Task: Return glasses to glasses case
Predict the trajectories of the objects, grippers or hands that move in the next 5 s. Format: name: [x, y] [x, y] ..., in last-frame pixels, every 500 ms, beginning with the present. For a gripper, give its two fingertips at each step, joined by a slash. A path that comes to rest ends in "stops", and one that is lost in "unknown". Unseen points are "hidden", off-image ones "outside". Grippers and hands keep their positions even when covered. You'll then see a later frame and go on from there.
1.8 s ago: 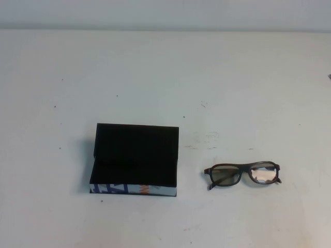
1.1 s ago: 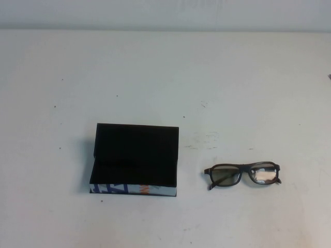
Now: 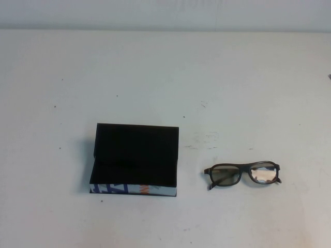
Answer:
robot's right gripper: outside outside outside outside [312, 199]/[312, 199] [262, 198]/[262, 198] [254, 188]/[253, 169] [247, 178]/[244, 161] [250, 180]/[246, 163] [250, 183]/[246, 167] [247, 181]/[244, 165]

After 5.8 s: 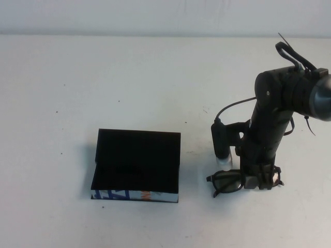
black-framed glasses: [245, 180] [241, 177] [193, 171] [136, 172] [137, 177] stops
robot's right gripper: [247, 184]/[244, 172] [250, 185]/[249, 182] [184, 174]/[185, 169] [134, 174]/[134, 170] [135, 178]/[135, 173] [138, 180]/[138, 176] [138, 184]/[139, 179] [139, 184]/[139, 168] [152, 165]/[154, 158] [158, 163]/[158, 163] [158, 166]/[159, 166]

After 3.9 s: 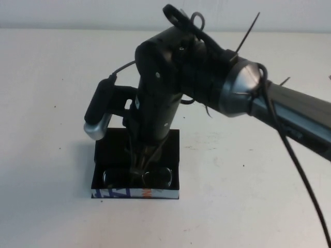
robot's left gripper: outside outside outside outside [67, 232]/[67, 232] [111, 209]/[111, 209] [128, 202]/[128, 202] stops
robot's right gripper: [139, 160]/[143, 147] [159, 163]/[159, 163] [160, 166]/[160, 166] [150, 166]/[150, 166] [148, 164]/[148, 164] [163, 136]/[163, 136] [163, 132]/[163, 132] [153, 115]/[153, 115] [139, 116]/[139, 116] [141, 126]/[141, 126] [136, 127]/[136, 127]

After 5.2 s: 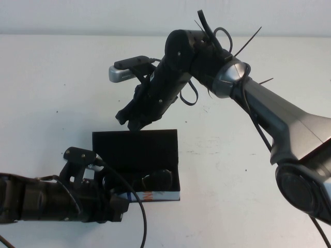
black glasses case with patterned side: [136, 166] [135, 171] [134, 175] stops
robot's left gripper: [130, 203]/[130, 203] [130, 202]/[130, 202] [130, 202]/[130, 202] [129, 207]/[129, 207] [121, 214]/[121, 214] [99, 166]/[99, 166] outside outside outside outside outside
robot's right gripper: [133, 127]/[133, 127] [122, 129]/[122, 129] [135, 159]/[135, 159] [144, 175]/[144, 175] [146, 182]/[146, 182] [146, 151]/[146, 151] [182, 143]/[182, 143] [260, 204]/[260, 204] outside outside outside

